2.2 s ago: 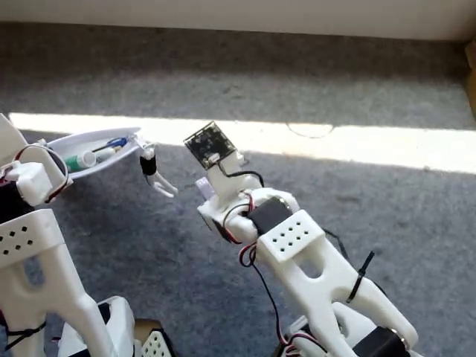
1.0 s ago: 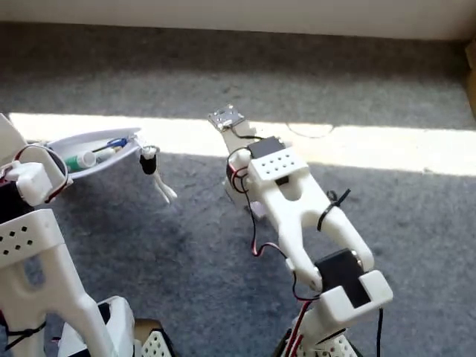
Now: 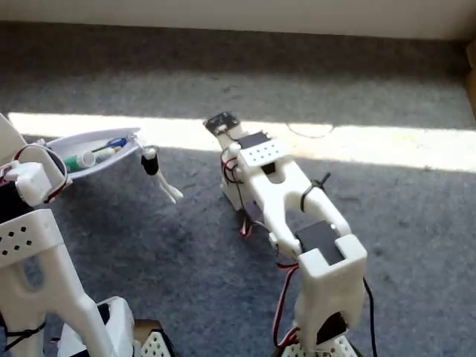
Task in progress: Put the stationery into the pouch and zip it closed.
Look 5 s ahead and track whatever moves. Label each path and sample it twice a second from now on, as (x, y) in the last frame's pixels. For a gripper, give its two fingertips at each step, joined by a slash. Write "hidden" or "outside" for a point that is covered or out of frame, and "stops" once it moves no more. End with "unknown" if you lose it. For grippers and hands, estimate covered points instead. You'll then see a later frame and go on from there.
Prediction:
translucent zipper pouch: (92, 154) (122, 155) (156, 158) (181, 161) (186, 162) (186, 162) (186, 162) (186, 162) (187, 164) (187, 164) (175, 162)
lilac eraser: (254, 209) hidden hidden (286, 121) (253, 133) (198, 148) (186, 145) (188, 152) (188, 170) (169, 165) (159, 164)
green and white glue stick: (78, 162) (104, 158) (136, 155) (160, 156) (164, 156) (164, 156) (162, 156) (164, 158) (164, 158) (164, 158) (153, 157)
blue pen: (106, 147) (134, 147) hidden hidden hidden hidden hidden hidden hidden (182, 153) hidden
white pen: (101, 155) (130, 154) (162, 156) (185, 161) (190, 161) (190, 161) (190, 161) (191, 161) hidden (193, 164) (182, 163)
left gripper: (46, 151)/(51, 158) (74, 147)/(79, 152) (106, 144)/(112, 149) (130, 146)/(135, 149) (135, 146)/(140, 150) (134, 146)/(140, 150) (134, 146)/(140, 150) (136, 146)/(141, 150) (137, 146)/(142, 150) (137, 147)/(142, 151) (126, 145)/(131, 149)
right gripper: (246, 214)/(261, 208) (239, 178)/(254, 172) (249, 147)/(266, 144) (270, 127)/(289, 129) (242, 130)/(262, 133) (189, 142)/(209, 140) (174, 142)/(197, 137) (172, 147)/(200, 136) (172, 170)/(193, 152) (187, 163)/(207, 147) (206, 165)/(229, 152)

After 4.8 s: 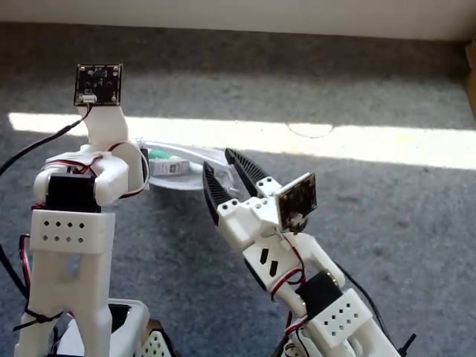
translucent zipper pouch: (186, 165) (159, 158) (155, 159) (155, 160) (155, 159) (156, 160) (179, 162) (198, 160) (216, 158) (258, 162) (268, 164)
lilac eraser: (170, 167) (144, 160) (141, 161) (141, 161) (141, 161) (142, 162) (163, 161) (191, 170) (220, 181) hidden hidden
green and white glue stick: (164, 159) (138, 154) (135, 154) (135, 154) (135, 154) (136, 155) (158, 151) hidden hidden (284, 184) (284, 184)
white pen: (192, 166) (167, 158) (164, 158) (164, 158) (164, 158) (166, 159) (184, 163) hidden hidden hidden (272, 155)
left gripper: (137, 147)/(142, 151) (109, 143)/(115, 147) (106, 143)/(112, 147) (106, 143)/(112, 147) (106, 143)/(112, 147) (108, 143)/(113, 147) (133, 138)/(139, 142) (166, 131)/(181, 142) (199, 123)/(227, 143) (223, 131)/(267, 169) (200, 121)/(245, 162)
right gripper: (205, 161)/(227, 149) (207, 171)/(232, 156) (187, 184)/(210, 172) (185, 187)/(205, 178) (187, 186)/(204, 180) (201, 191)/(218, 184) (211, 208)/(229, 200) (215, 218)/(233, 210) (219, 226)/(235, 217) stops

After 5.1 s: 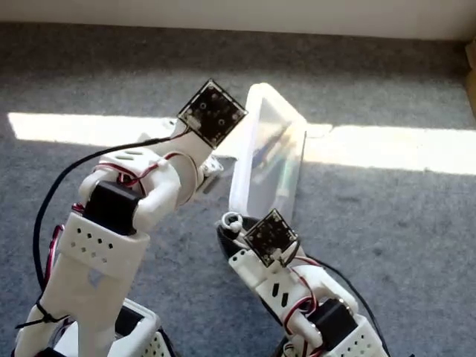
translucent zipper pouch: (268, 164) (267, 165) (266, 168) (268, 173) (277, 163) (277, 164) (276, 164) (276, 167) (279, 166) (283, 165) (291, 159)
green and white glue stick: (284, 184) (284, 185) (287, 184) (294, 181) (296, 175) (296, 175) (296, 175) (298, 175) (301, 173) (303, 171) (306, 167)
blue pen: (266, 150) (264, 151) (266, 154) (275, 158) (277, 150) (276, 150) (274, 150) (270, 152) (272, 151) (277, 149) hidden
white pen: (272, 155) (270, 155) (268, 155) (268, 154) (280, 147) (279, 147) (277, 148) (276, 149) (279, 149) (283, 149) (292, 143)
left gripper: (193, 118)/(237, 158) (196, 133)/(238, 164) (194, 160)/(227, 185) (175, 184)/(201, 210) (193, 168)/(208, 200) (228, 181)/(241, 209) (246, 187)/(251, 216) (251, 204)/(251, 224) (248, 209)/(250, 224) (245, 212)/(249, 222) (220, 183)/(237, 203)
right gripper: (219, 225)/(236, 216) (220, 230)/(236, 220) (225, 236)/(241, 227) (234, 239)/(249, 231) (256, 222)/(273, 216) (257, 224)/(274, 219) (257, 228)/(274, 222) (257, 229)/(274, 223) (262, 227)/(279, 221) (269, 224)/(286, 219) (285, 213)/(304, 210)

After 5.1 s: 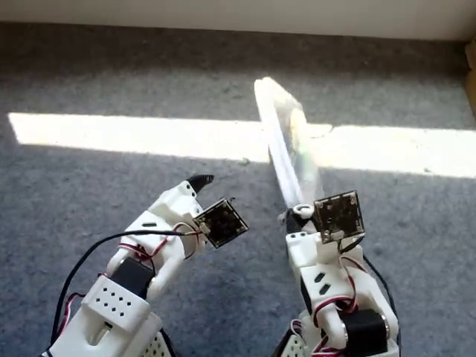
translucent zipper pouch: (292, 157) (299, 143) (316, 123) (326, 111) (324, 117) (303, 142) (275, 156) (245, 162) (214, 167) (226, 179) (230, 191)
left gripper: (214, 176)/(234, 199) (175, 160)/(201, 190) (160, 158)/(201, 173) (144, 161)/(185, 171) (144, 163)/(185, 172) (144, 169)/(186, 176) (157, 174)/(196, 184) (178, 179)/(213, 196) (199, 184)/(229, 208) (178, 186)/(216, 206) (135, 178)/(186, 185)
right gripper: (289, 210)/(308, 208) (295, 174)/(318, 172) (314, 108)/(335, 108) (331, 61)/(350, 59) (325, 57)/(343, 55) (287, 94)/(304, 89) (254, 120)/(270, 113) (224, 138)/(241, 129) (194, 157)/(211, 146) (206, 201)/(221, 190) (222, 231)/(236, 219)

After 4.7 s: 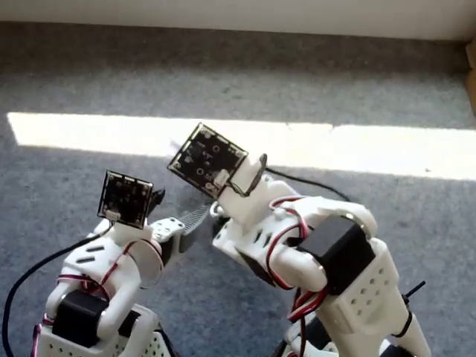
translucent zipper pouch: (231, 186) (229, 194) (229, 196) (228, 198) (229, 196) (225, 195) (241, 187) (253, 182) (252, 184) (250, 180) (239, 188)
green and white glue stick: hidden hidden hidden (238, 185) (238, 184) (235, 184) (247, 168) (256, 156) (252, 157) (248, 155) hidden
left gripper: (164, 190)/(210, 205) (116, 170)/(170, 172) (128, 173)/(176, 195) (141, 176)/(181, 219) (160, 180)/(200, 230) (138, 151)/(193, 161) (153, 171)/(203, 181) (169, 185)/(214, 200) (186, 179)/(228, 213) (199, 183)/(233, 221) (205, 191)/(239, 228)
right gripper: (216, 218)/(230, 207) (227, 239)/(240, 228) (232, 247)/(245, 235) (237, 254)/(249, 242) (236, 253)/(248, 240) (230, 260)/(242, 248) (237, 245)/(249, 233) (241, 234)/(254, 222) (239, 239)/(251, 228) stops

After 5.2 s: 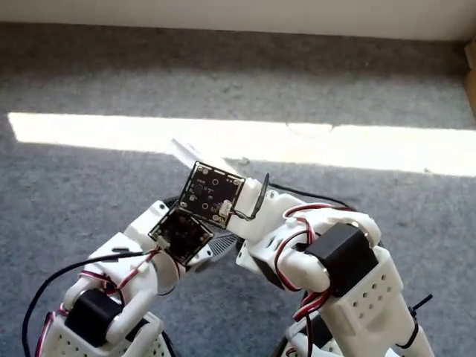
translucent zipper pouch: (235, 192) (234, 190) (238, 194) (240, 196) (239, 195) (231, 190) (224, 187) (220, 190) (219, 194) (216, 204) (213, 206)
green and white glue stick: hidden hidden (251, 181) (251, 179) (248, 174) (239, 168) (231, 167) (227, 171) (228, 173) (231, 178) (230, 180)
blue pen: hidden hidden hidden hidden (257, 181) (248, 174) (239, 171) (234, 173) (236, 176) (240, 181) (240, 183)
white pen: hidden hidden (210, 173) (208, 179) (205, 183) (199, 184) (194, 187) (190, 191) (190, 192) stops
left gripper: (207, 194)/(241, 231) (210, 185)/(242, 225) (219, 175)/(242, 223) (232, 189)/(246, 228) (236, 198)/(242, 227) (225, 200)/(229, 215) (215, 203)/(219, 209) (210, 207)/(215, 212) (210, 207)/(221, 220) (207, 206)/(234, 239) (212, 204)/(238, 238)
right gripper: (239, 242)/(251, 230) (239, 242)/(251, 230) (246, 261)/(259, 248) (246, 264)/(259, 251) (250, 253)/(263, 242) (259, 223)/(274, 213) (268, 198)/(286, 191) (284, 182)/(302, 175) (291, 177)/(308, 167) (272, 191)/(289, 180) (261, 196)/(279, 185)

